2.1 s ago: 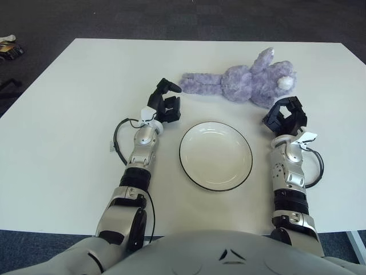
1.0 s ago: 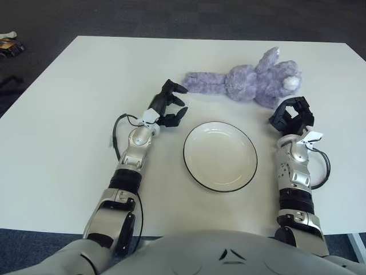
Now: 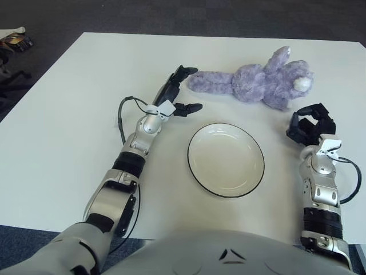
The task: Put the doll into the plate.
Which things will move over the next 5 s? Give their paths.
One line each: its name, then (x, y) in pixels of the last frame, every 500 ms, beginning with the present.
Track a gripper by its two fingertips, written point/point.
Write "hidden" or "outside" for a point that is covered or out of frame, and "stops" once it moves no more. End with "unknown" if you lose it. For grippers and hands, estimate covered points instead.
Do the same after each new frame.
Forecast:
left gripper: (202, 106)/(198, 70) (204, 103)/(198, 66) (208, 97)/(203, 57) (214, 96)/(210, 55) (220, 95)/(219, 52) (231, 92)/(232, 49) (237, 92)/(239, 49) (241, 94)/(243, 50) (243, 97)/(246, 52) (244, 100)/(249, 54) (244, 102)/(251, 55)
right gripper: (295, 112)/(297, 112) (304, 113)/(309, 112) (320, 103)/(329, 97) (318, 111)/(336, 97) (309, 116)/(333, 89) (306, 118)/(328, 88) (305, 119)/(326, 89) (303, 120)/(324, 89) (301, 122)/(322, 90) (299, 123)/(320, 91) (297, 124)/(319, 92)

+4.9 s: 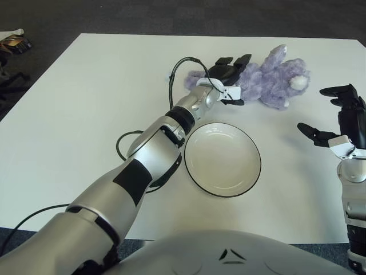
left gripper: (244, 103)/(251, 55) (243, 101)/(252, 55) (240, 101)/(247, 56) (235, 99)/(242, 58) (232, 98)/(241, 58) (233, 98)/(243, 58) (238, 98)/(245, 59) stops
right gripper: (297, 124)/(320, 91) (297, 125)/(319, 93) (297, 127)/(319, 96) (295, 129)/(316, 96) (293, 129)/(315, 96) (297, 123)/(317, 89) (293, 110)/(313, 74) (294, 104)/(311, 65) (294, 103)/(305, 61) (290, 102)/(296, 60) (288, 100)/(292, 60)

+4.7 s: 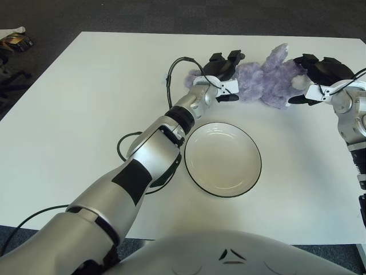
purple plush bunny: (260, 81) (260, 81) (260, 81) (260, 81) (261, 82) (261, 81) (259, 83) (256, 84) (254, 86) stops
right gripper: (288, 101)/(293, 60) (287, 100)/(291, 60) (287, 100)/(289, 61) (286, 97)/(291, 62) (288, 96)/(295, 65) (288, 94)/(295, 64) (284, 95)/(293, 65) (282, 97)/(290, 66) (280, 99)/(288, 67) stops

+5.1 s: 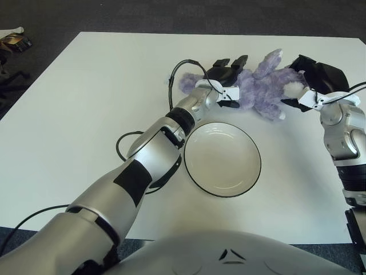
purple plush bunny: (253, 88) (252, 88) (252, 89) (252, 89) (251, 88) (251, 89) (251, 89) (252, 90) (251, 89) (250, 88) (248, 77)
left gripper: (240, 105)/(247, 57) (241, 106)/(245, 61) (242, 106)/(244, 66) (242, 107)/(242, 70) (240, 101)/(238, 69) (238, 99)/(236, 69) (238, 98)/(237, 70) (238, 100)/(238, 71) (237, 100)/(238, 71) (236, 97)/(236, 69) (231, 87)/(233, 56)
right gripper: (281, 100)/(287, 68) (280, 101)/(287, 69) (280, 101)/(287, 69) (280, 101)/(287, 70) (280, 101)/(287, 69) (279, 101)/(287, 69) (280, 101)/(288, 70) (280, 102)/(288, 70) (280, 100)/(288, 69) (278, 97)/(287, 66) (276, 92)/(285, 59)

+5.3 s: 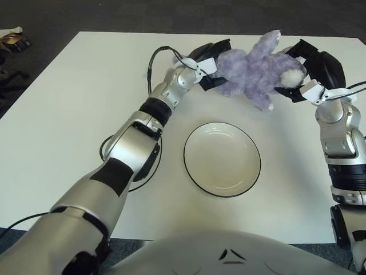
purple plush bunny: (248, 71) (243, 65) (237, 69) (230, 74) (224, 79) (218, 84) (217, 85) (217, 91) (218, 97) (220, 103) (222, 107)
left gripper: (228, 80)/(230, 49) (222, 75)/(227, 41) (217, 78)/(224, 44) (208, 83)/(217, 49) (200, 88)/(210, 54) (192, 92)/(204, 58) (190, 95)/(203, 59) (186, 99)/(203, 63) (186, 103)/(205, 67) (186, 108)/(206, 73) (187, 111)/(207, 76)
right gripper: (274, 88)/(284, 54) (270, 85)/(281, 48) (266, 89)/(274, 52) (261, 95)/(267, 56) (255, 101)/(260, 61) (251, 107)/(254, 66) (251, 109)/(253, 66) (253, 115)/(252, 72) (257, 121)/(253, 77) (262, 126)/(255, 82) (265, 128)/(256, 84)

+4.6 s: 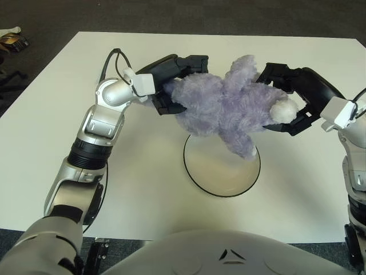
purple plush bunny: (221, 104) (222, 107) (223, 110) (224, 112) (225, 113) (226, 113) (225, 113) (216, 121) (212, 127) stops
left gripper: (186, 109)/(206, 74) (188, 112)/(208, 77) (187, 115)/(208, 80) (186, 117)/(209, 83) (185, 118)/(208, 85) (186, 122)/(207, 88) (188, 125)/(209, 89) stops
right gripper: (262, 127)/(256, 82) (265, 128)/(257, 84) (268, 131)/(258, 86) (270, 133)/(259, 87) (274, 134)/(258, 84) (276, 133)/(256, 81) (276, 131)/(256, 81) (278, 131)/(257, 83) (283, 131)/(261, 83) (290, 130)/(266, 82) (305, 137)/(280, 82)

